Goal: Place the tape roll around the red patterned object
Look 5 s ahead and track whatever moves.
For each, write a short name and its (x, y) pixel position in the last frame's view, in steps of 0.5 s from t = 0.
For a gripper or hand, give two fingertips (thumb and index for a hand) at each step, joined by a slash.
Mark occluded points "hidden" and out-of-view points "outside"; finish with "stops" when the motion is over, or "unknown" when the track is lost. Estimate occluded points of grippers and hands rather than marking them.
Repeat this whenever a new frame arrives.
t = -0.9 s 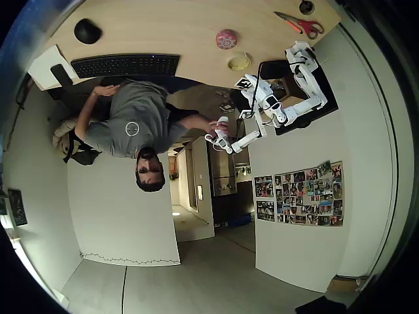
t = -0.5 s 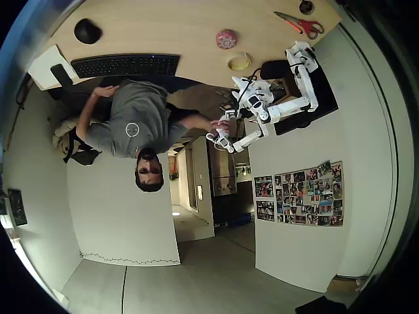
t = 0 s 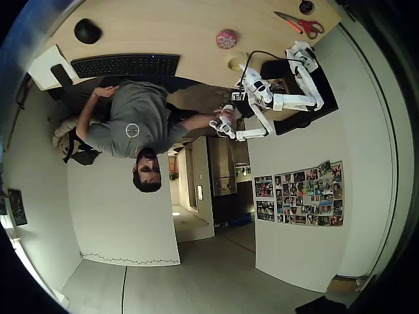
masking tape roll: (239, 61) (239, 61) (239, 61) (239, 63) (241, 66) (240, 61) (233, 55) (228, 50) (228, 43) stops
white robot gripper: (240, 64)/(247, 63) (242, 58)/(246, 53) (244, 56)/(247, 52) (245, 60)/(247, 53) (248, 62)/(249, 54) (248, 57)/(250, 49) (242, 51)/(245, 44) (235, 50)/(238, 43) (230, 69)/(237, 56) (233, 80)/(240, 72) (241, 82)/(245, 79)
human hand on the left: (112, 86)/(119, 86) (112, 86)/(119, 86) (112, 86)/(119, 86) (112, 86)/(119, 86) (112, 86)/(119, 86) (112, 86)/(119, 86) (112, 86)/(119, 86) (112, 86)/(119, 86) (111, 86)/(119, 86) (120, 87)/(128, 86) (130, 81)/(141, 81)
human hand on the right: (219, 122)/(214, 111) (218, 119)/(213, 107) (216, 117)/(212, 105) (220, 122)/(214, 110) (219, 124)/(213, 113) (216, 122)/(209, 111) (211, 121)/(203, 110) (208, 121)/(201, 109) (213, 135)/(208, 122) (216, 138)/(211, 126) (222, 137)/(218, 124)

